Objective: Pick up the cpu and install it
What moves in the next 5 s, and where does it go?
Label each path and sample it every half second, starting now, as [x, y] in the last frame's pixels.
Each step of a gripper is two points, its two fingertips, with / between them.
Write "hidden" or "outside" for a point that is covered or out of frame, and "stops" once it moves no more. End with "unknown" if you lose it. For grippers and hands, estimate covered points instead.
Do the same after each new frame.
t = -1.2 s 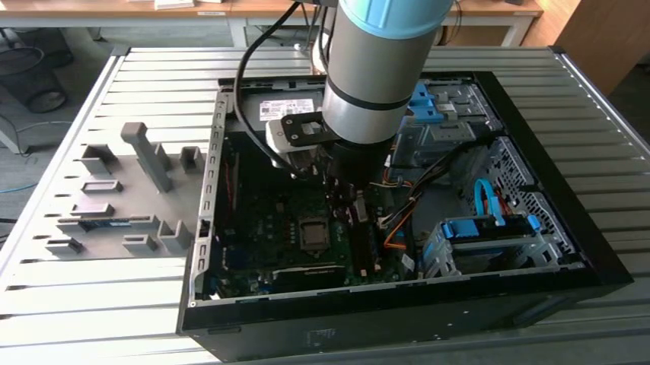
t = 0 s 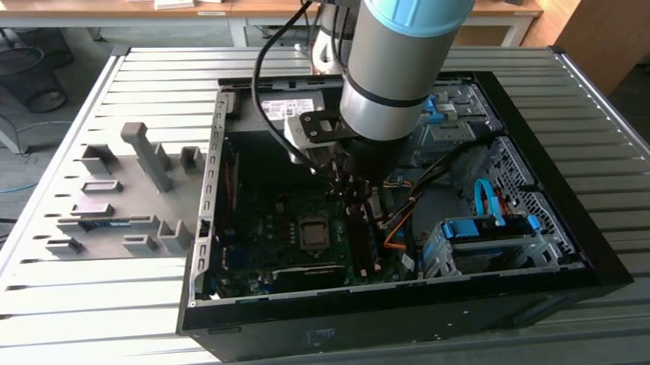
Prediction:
gripper: [345, 216]/[345, 216] [345, 205]/[345, 206] [345, 197]/[345, 197] [344, 185]/[344, 186] [341, 176]/[341, 176] [335, 177]/[335, 178] [334, 178]/[334, 178] [334, 180]/[334, 180] [335, 183]/[335, 183] stops

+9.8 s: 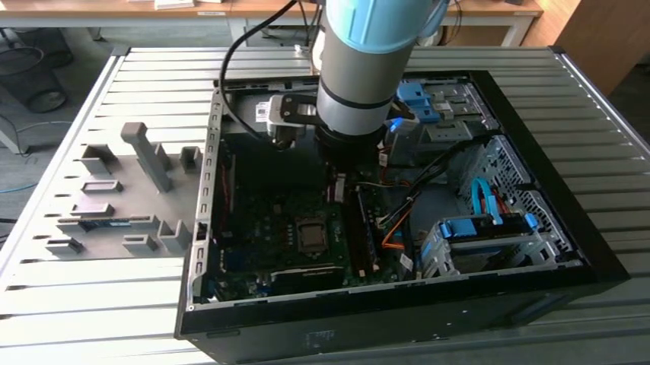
gripper: [331, 195]/[331, 195] [331, 199]/[331, 199] [331, 203]/[331, 204] [331, 208]/[331, 208] [331, 211]/[331, 211] [330, 214]/[330, 214] [329, 217]/[329, 217] [329, 220]/[329, 220] [328, 223]/[328, 223] [328, 227]/[328, 227] [328, 233]/[328, 233]

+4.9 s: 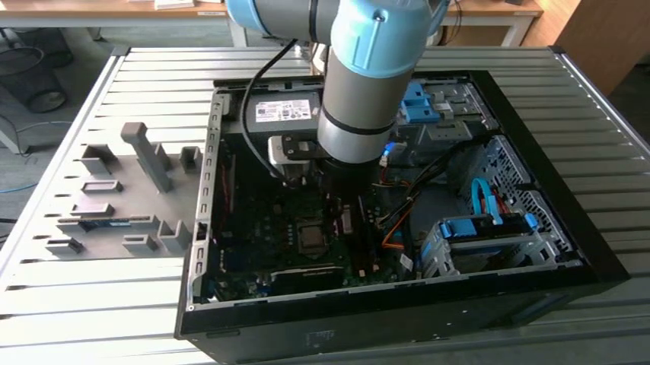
gripper: [328, 232]/[328, 232] [328, 236]/[328, 236] [328, 240]/[328, 240] [328, 244]/[328, 244] [329, 246]/[329, 246] [332, 247]/[332, 247] [332, 248]/[332, 248] [332, 250]/[332, 250] stops

